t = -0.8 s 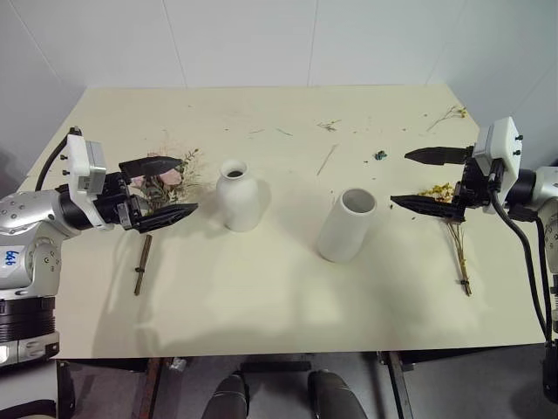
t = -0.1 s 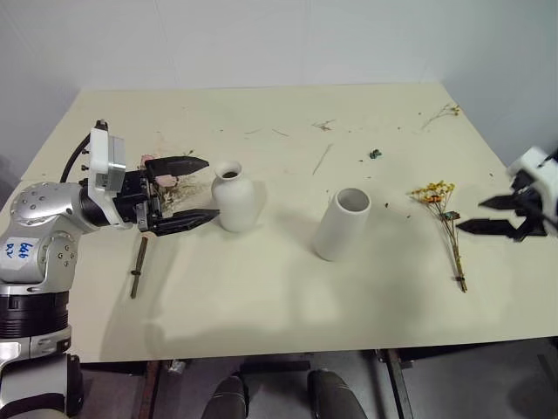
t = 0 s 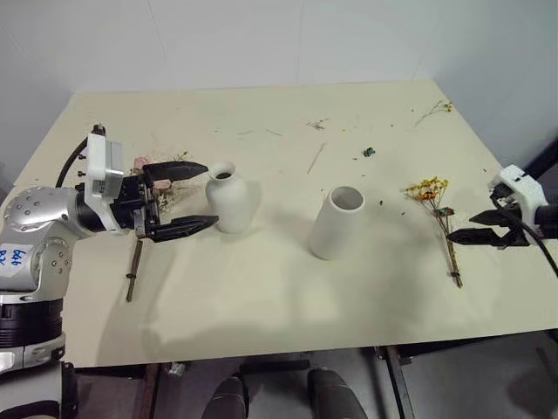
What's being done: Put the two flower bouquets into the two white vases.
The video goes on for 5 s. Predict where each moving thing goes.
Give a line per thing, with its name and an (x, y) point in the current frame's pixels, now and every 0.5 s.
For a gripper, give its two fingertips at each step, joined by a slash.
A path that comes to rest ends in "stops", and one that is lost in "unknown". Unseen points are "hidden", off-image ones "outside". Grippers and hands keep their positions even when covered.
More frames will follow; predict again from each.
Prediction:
yellow flower bouquet: (438, 220) (433, 218) (424, 187) (419, 103) (391, 109) (363, 115) (353, 143) (348, 162) (350, 162) (355, 162) (358, 162)
pink rose bouquet: (150, 205) (150, 205) (150, 205) (150, 205) (151, 204) (152, 204) (153, 203) (153, 203) (155, 203) (159, 202) (152, 123)
left gripper: (208, 168)/(219, 217) (192, 179)/(209, 229) (192, 177)/(210, 227) (200, 170)/(215, 216) (204, 167)/(220, 211) (208, 165)/(225, 207) (179, 167)/(199, 199) (136, 204)/(164, 224) (132, 236)/(154, 246) (152, 249)/(159, 251) (148, 190)/(155, 192)
right gripper: (468, 219)/(446, 237) (441, 226)/(432, 234) (427, 201)/(423, 204) (421, 132)/(418, 135) (390, 144)/(387, 148) (359, 156)/(355, 160) (389, 141)/(369, 165) (413, 138)/(400, 181) (406, 149)/(405, 200) (391, 160)/(395, 214) (390, 159)/(385, 212)

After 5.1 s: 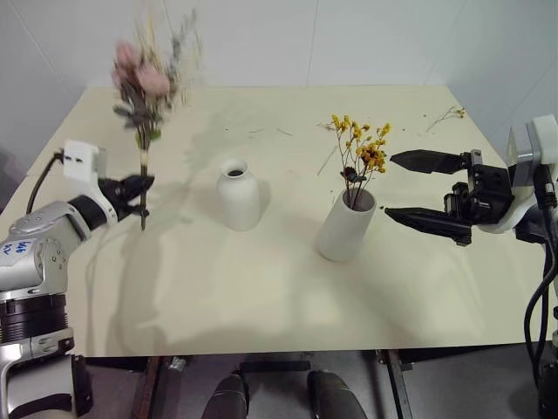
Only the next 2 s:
pink rose bouquet: (150, 103) (189, 35) (206, 40) (223, 49) (255, 101)
left gripper: (148, 176)/(155, 178) (209, 114)/(216, 120) (226, 115)/(232, 120) (242, 121)/(248, 126) (212, 132)/(233, 157)
right gripper: (390, 158)/(384, 210) (401, 144)/(386, 186) (407, 144)/(389, 186) (415, 144)/(393, 186) (416, 145)/(394, 185)

